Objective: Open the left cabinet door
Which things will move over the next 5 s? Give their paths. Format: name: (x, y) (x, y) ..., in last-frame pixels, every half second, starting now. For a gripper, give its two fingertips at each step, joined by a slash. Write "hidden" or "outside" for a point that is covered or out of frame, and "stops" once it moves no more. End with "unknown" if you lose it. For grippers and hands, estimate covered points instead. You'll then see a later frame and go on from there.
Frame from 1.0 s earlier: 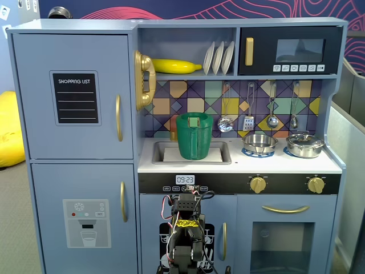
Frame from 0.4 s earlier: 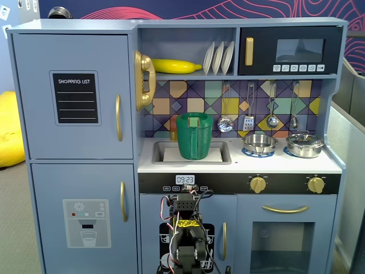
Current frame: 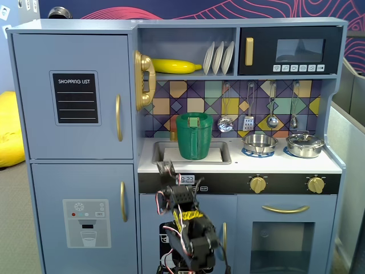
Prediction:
blue cabinet door with shopping list: (76, 97) (76, 97) (76, 97) (74, 99) (72, 100) (72, 100) (66, 104) (51, 109) (48, 110) stops
gripper: (171, 212)/(171, 212) (140, 140)/(134, 141) (128, 122)/(119, 125) (108, 120)/(99, 123) (111, 119)/(102, 123) (145, 117)/(135, 118) (123, 119)/(113, 121) (88, 125)/(80, 129) (154, 153)/(146, 153) (191, 200)/(185, 198) (193, 239)/(192, 239)

